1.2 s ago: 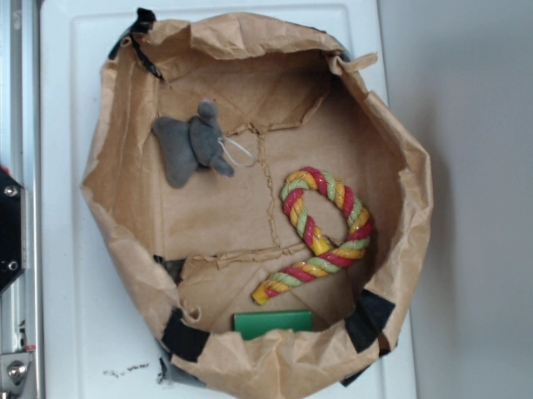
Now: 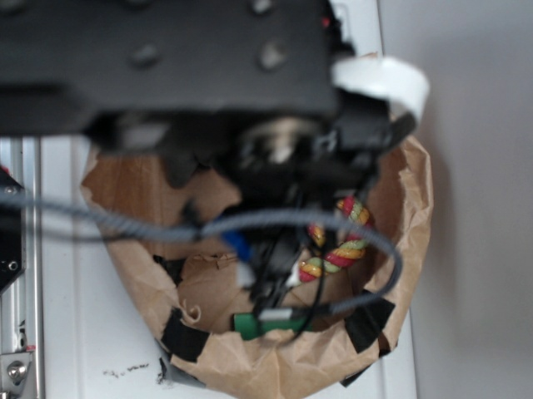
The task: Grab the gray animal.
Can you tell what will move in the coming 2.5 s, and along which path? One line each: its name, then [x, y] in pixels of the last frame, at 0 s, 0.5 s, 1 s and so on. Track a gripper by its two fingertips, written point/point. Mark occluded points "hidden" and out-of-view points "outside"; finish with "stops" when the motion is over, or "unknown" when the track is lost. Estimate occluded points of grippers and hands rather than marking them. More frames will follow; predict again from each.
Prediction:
gray plush mouse: [192, 145] [192, 145] [192, 145] [192, 145] [180, 154] [169, 163]
black robot gripper: [279, 241]/[304, 141] [281, 223]/[304, 131] [262, 199]/[282, 116] [214, 178]/[227, 108] [199, 175]/[208, 125] [193, 176]/[200, 141]

